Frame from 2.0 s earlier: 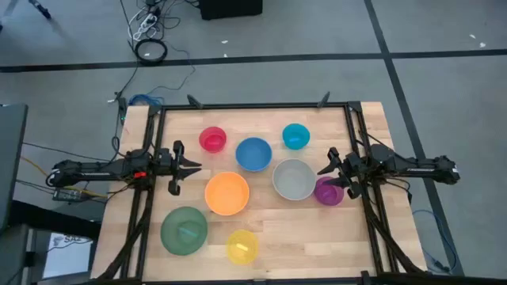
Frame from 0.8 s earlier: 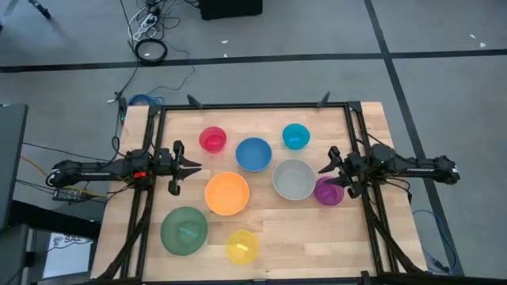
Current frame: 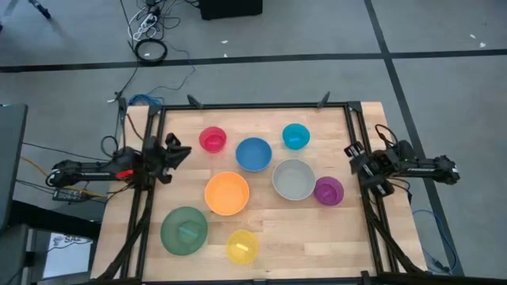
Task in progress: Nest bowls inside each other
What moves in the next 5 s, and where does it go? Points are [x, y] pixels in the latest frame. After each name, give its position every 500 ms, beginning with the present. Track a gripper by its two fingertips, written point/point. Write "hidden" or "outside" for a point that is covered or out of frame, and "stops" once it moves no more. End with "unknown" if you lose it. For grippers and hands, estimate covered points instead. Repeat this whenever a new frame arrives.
robot's left gripper: [191, 148]/[190, 151] [188, 145]/[187, 148] [193, 145]/[192, 147] [219, 149]/[219, 152] [225, 151]/[226, 154] [202, 157]/[203, 160] [190, 173]/[192, 176] [181, 191]/[183, 194] [181, 191]/[183, 194] [174, 190]/[176, 192] [179, 211]/[180, 214]
robot's right gripper: [361, 183]/[354, 173] [356, 168]/[350, 158] [350, 139]/[349, 129] [321, 136]/[322, 127] [307, 131]/[311, 123] [309, 128]/[313, 121] [304, 138]/[308, 130] [303, 140]/[307, 132] [301, 149]/[305, 142] [301, 151]/[304, 144] [299, 158]/[302, 150]

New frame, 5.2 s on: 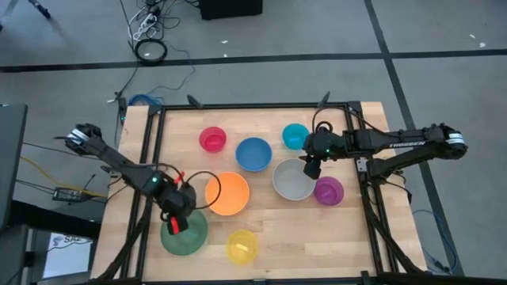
robot's left gripper: [180, 214]/[181, 217] [177, 207]/[178, 214] [177, 207]/[179, 214] [178, 208]/[180, 214] [182, 211]/[184, 216] [183, 210]/[185, 216] [188, 211]/[190, 216] [190, 212]/[192, 218] [192, 211]/[194, 216] [194, 207]/[197, 212] [199, 208]/[202, 213]
robot's right gripper: [299, 158]/[302, 150] [299, 157]/[301, 149] [299, 156]/[301, 149] [299, 156]/[301, 149] [297, 156]/[300, 148] [296, 155]/[299, 148] [294, 154]/[296, 146] [282, 169]/[283, 161] [256, 183]/[256, 175] [253, 169]/[253, 159] [268, 173]/[269, 164]

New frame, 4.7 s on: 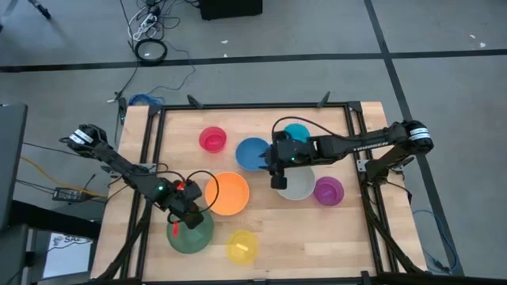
orange bowl: [227, 193] [227, 193] [227, 193] [227, 193] [227, 193] [227, 193] [225, 186] [221, 191] [216, 210] [208, 221] [200, 223]
robot's left gripper: [195, 205]/[198, 210] [198, 207]/[201, 213] [215, 192]/[218, 199] [215, 167]/[218, 175] [209, 162]/[212, 170] [208, 161]/[212, 169] [208, 161]/[211, 168] [205, 152]/[210, 159] [202, 142]/[208, 149] [200, 137]/[206, 143] [200, 135]/[206, 139]
robot's right gripper: [260, 168]/[261, 159] [268, 173]/[269, 164] [254, 182]/[254, 173] [253, 202]/[250, 193] [254, 210]/[249, 203] [243, 210]/[238, 203] [239, 203]/[239, 203] [231, 217]/[231, 217] [234, 232]/[234, 232] [226, 239]/[226, 239] [215, 241]/[215, 241]

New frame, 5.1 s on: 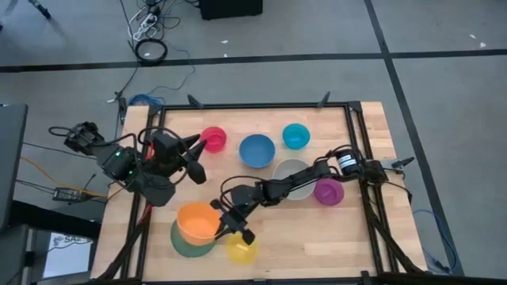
green bowl: [194, 233] [208, 219] hidden hidden hidden hidden hidden hidden hidden hidden hidden
orange bowl: [199, 223] [206, 219] stops
blue bowl: [257, 150] [257, 150] [257, 150] [257, 150] [257, 150] [257, 150] [257, 150] [257, 150] [256, 150] [253, 151] [234, 167]
robot's left gripper: [200, 135]/[207, 140] [202, 139]/[208, 144] [203, 147]/[208, 153] [199, 163]/[204, 169] [212, 168]/[217, 175] [235, 162]/[238, 169] [237, 152]/[239, 160] [245, 159]/[243, 166] [249, 164]/[247, 170] [252, 163]/[252, 163] [226, 192]/[226, 192]
robot's right gripper: [214, 240]/[214, 240] [217, 239]/[214, 236] [225, 204]/[223, 199] [276, 177]/[275, 172] [297, 169]/[298, 164] [305, 163]/[306, 158] [302, 185]/[303, 180] [307, 172]/[308, 168] [312, 169]/[312, 164] stops

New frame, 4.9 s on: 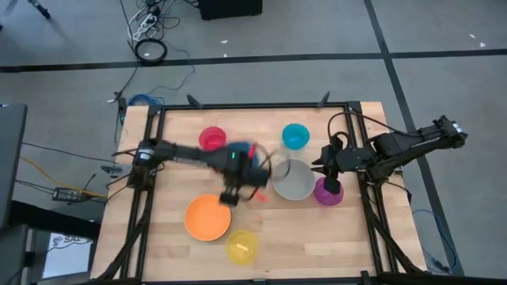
blue bowl: [240, 161] [211, 194] [211, 201] [211, 207] [211, 214] [212, 218] [212, 218] [212, 217] [212, 217] [210, 214] [203, 189]
robot's left gripper: [234, 182]/[234, 182] [211, 220]/[211, 220] [208, 226]/[208, 226] [207, 229]/[207, 229] [211, 229]/[212, 234] [212, 231]/[213, 235] [212, 230]/[213, 235] [212, 230]/[213, 235] [212, 231]/[213, 235] [212, 231]/[213, 235] [205, 205]/[205, 206]

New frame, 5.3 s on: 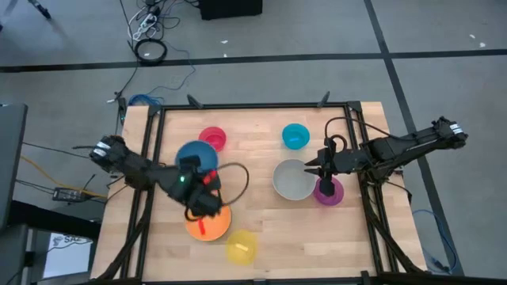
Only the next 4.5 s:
blue bowl: [196, 160] [189, 161] [187, 167] [189, 170] stops
gray bowl: [294, 179] [294, 179] [294, 179] [294, 179] [294, 179] [294, 179] [294, 179] [294, 179] [262, 191] [231, 203]
robot's left gripper: [203, 181]/[203, 182] [198, 178]/[199, 178] [197, 181]/[197, 182] [197, 180]/[198, 183] [198, 185]/[200, 189] [216, 167]/[218, 172] [212, 144]/[215, 150] [211, 151]/[214, 156] [210, 147]/[214, 153] [207, 129]/[211, 134]
robot's right gripper: [305, 170]/[306, 166] [305, 170]/[306, 165] [305, 170]/[306, 165] [305, 170]/[306, 165] [305, 170]/[306, 165] [299, 193]/[300, 189] [284, 198]/[285, 193] [287, 203]/[287, 195] [286, 197]/[286, 197] [238, 222]/[238, 221]

